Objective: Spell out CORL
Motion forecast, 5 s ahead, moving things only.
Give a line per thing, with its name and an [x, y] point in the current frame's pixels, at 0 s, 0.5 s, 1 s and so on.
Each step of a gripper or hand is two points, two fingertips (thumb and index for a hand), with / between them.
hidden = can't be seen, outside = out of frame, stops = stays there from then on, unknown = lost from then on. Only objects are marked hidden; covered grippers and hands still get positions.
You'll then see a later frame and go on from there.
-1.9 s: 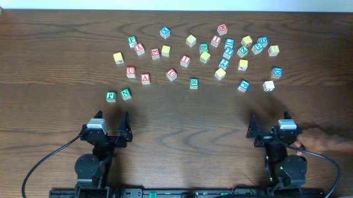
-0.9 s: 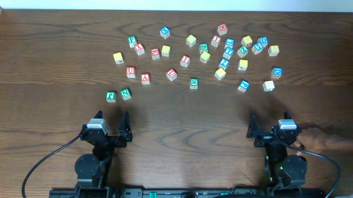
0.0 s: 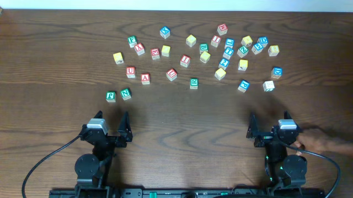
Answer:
human hand: [298, 153]/[292, 144] [298, 154]/[296, 144] [298, 155]/[301, 145] [296, 153]/[296, 145] [295, 153]/[294, 145] outside outside outside outside outside outside
robot's left gripper: [102, 112]/[126, 113] [102, 112]/[126, 113] [102, 112]/[126, 113] [102, 112]/[126, 113] [102, 112]/[126, 113] [102, 112]/[126, 113] [100, 112]/[125, 112] [94, 114]/[122, 111] [84, 79]/[115, 76] [93, 36]/[123, 40] [96, 42]/[125, 45]

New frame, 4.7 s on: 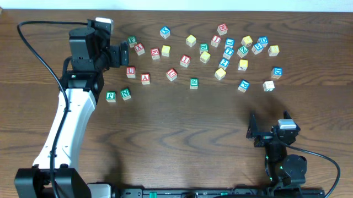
robot's left gripper: [96, 40]/[125, 44] [109, 43]/[136, 44] [148, 35]/[173, 33] [169, 31]/[192, 26] [177, 41]/[198, 36] [175, 41]/[196, 36] [172, 39]/[193, 34] [170, 48]/[190, 43] [171, 45]/[191, 41] [178, 31]/[190, 32] [183, 28]/[188, 28]

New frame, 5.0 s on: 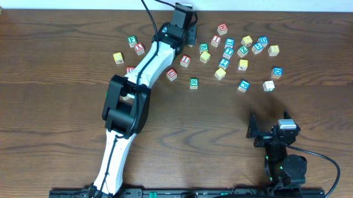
yellow letter block: [191, 41] hidden hidden hidden hidden hidden hidden [188, 48] stops
robot's left gripper: [183, 28]/[188, 28] [186, 33]/[190, 34] [187, 34]/[191, 34] [186, 37]/[190, 37] [186, 38]/[190, 39] [186, 43]/[187, 43] [184, 46]/[185, 47] [186, 34]/[188, 35] [182, 34]/[196, 36] [184, 39]/[199, 40] [179, 38]/[194, 38]

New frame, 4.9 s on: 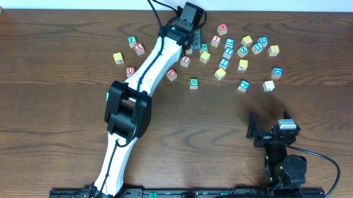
robot's left gripper: [180, 38]/[195, 38] [179, 42]/[193, 41] [179, 45]/[193, 45] [180, 47]/[193, 47] [181, 45]/[194, 44] [181, 46]/[192, 45] [180, 46]/[191, 45] [180, 45]/[191, 45] [180, 47]/[190, 46] stops

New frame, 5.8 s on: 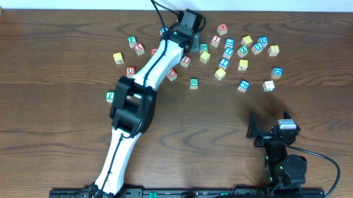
robot's left gripper: [183, 38]/[189, 38] [169, 31]/[176, 32] [154, 45]/[162, 45] [155, 89]/[162, 89] [163, 94]/[169, 93] [164, 97]/[171, 97] [165, 95]/[171, 95] [163, 98]/[170, 98] stops

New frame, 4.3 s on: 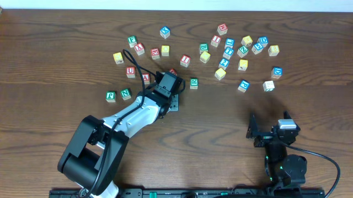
robot's left gripper: [163, 99]/[170, 99] [163, 100]/[169, 100] [162, 100]/[170, 100] [160, 100]/[172, 101] [158, 86]/[177, 88] [140, 34]/[161, 36] [152, 45]/[170, 48] [154, 42]/[172, 46] [156, 48]/[172, 52] [159, 46]/[174, 49] [160, 47]/[174, 51]

